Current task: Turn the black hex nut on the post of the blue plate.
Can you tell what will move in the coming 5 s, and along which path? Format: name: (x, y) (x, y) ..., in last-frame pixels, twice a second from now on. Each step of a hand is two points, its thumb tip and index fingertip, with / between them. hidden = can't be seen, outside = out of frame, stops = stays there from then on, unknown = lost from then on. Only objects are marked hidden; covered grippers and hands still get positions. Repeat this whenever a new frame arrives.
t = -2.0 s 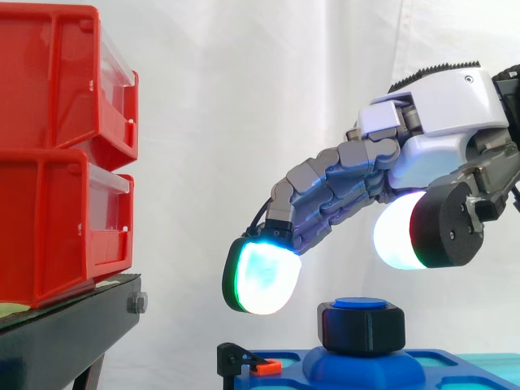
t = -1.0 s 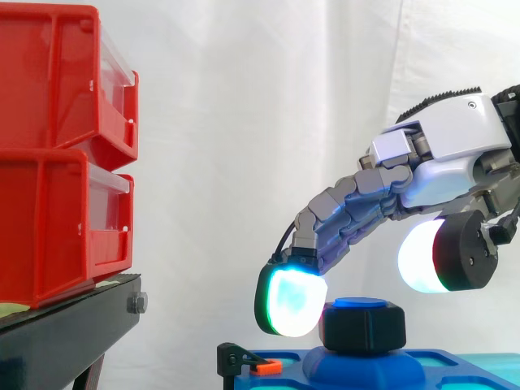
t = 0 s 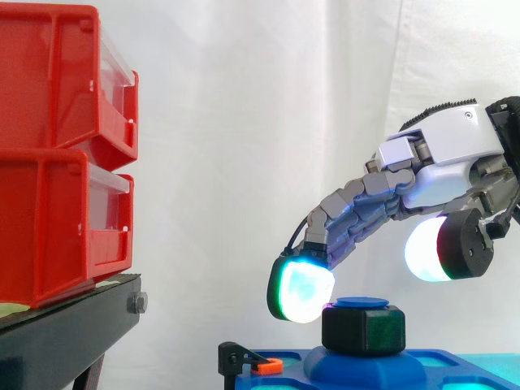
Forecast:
five-fingered robot hand: (422, 267)/(308, 314) (410, 239)/(291, 288) (399, 215)/(277, 287) (406, 248)/(271, 307) (412, 288)/(279, 324) (414, 318)/(285, 328) (413, 324)/(288, 328) (413, 321)/(293, 325) (410, 312)/(297, 317) (408, 299)/(301, 312) (411, 284)/(298, 309)

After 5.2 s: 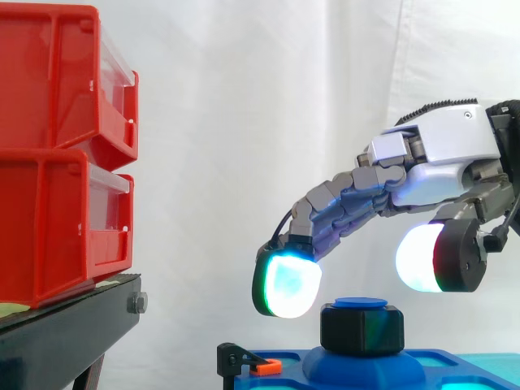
five-fingered robot hand: (414, 277)/(295, 308) (417, 301)/(292, 319) (418, 315)/(295, 330) (419, 316)/(297, 332) (422, 302)/(301, 323) (429, 293)/(309, 318) (423, 275)/(308, 302) (411, 272)/(295, 286) (399, 307)/(284, 295) (395, 338)/(283, 312) (394, 358)/(284, 324)

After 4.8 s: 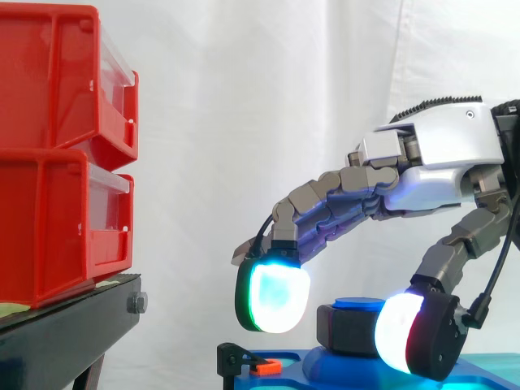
five-fingered robot hand: (392, 357)/(283, 323) (396, 361)/(286, 326) (396, 361)/(288, 327) (396, 363)/(289, 332) (398, 366)/(293, 335) (400, 372)/(297, 345) (396, 367)/(297, 345) (395, 365)/(297, 345) (394, 365)/(297, 344) (389, 347)/(289, 331) (383, 255)/(265, 259)

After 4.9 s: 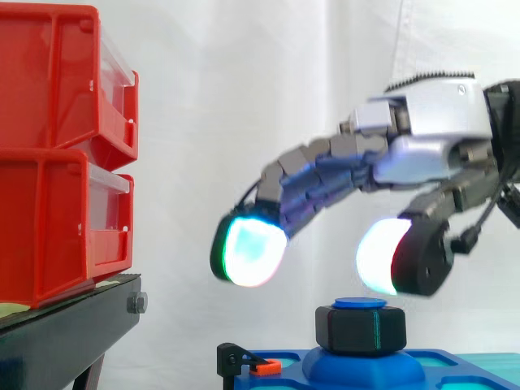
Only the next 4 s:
five-fingered robot hand: (373, 278)/(256, 276) (421, 166)/(300, 190) (497, 38)/(383, 81) (509, 86)/(416, 149) (514, 99)/(432, 175) (513, 89)/(436, 174) (512, 83)/(438, 173) stops

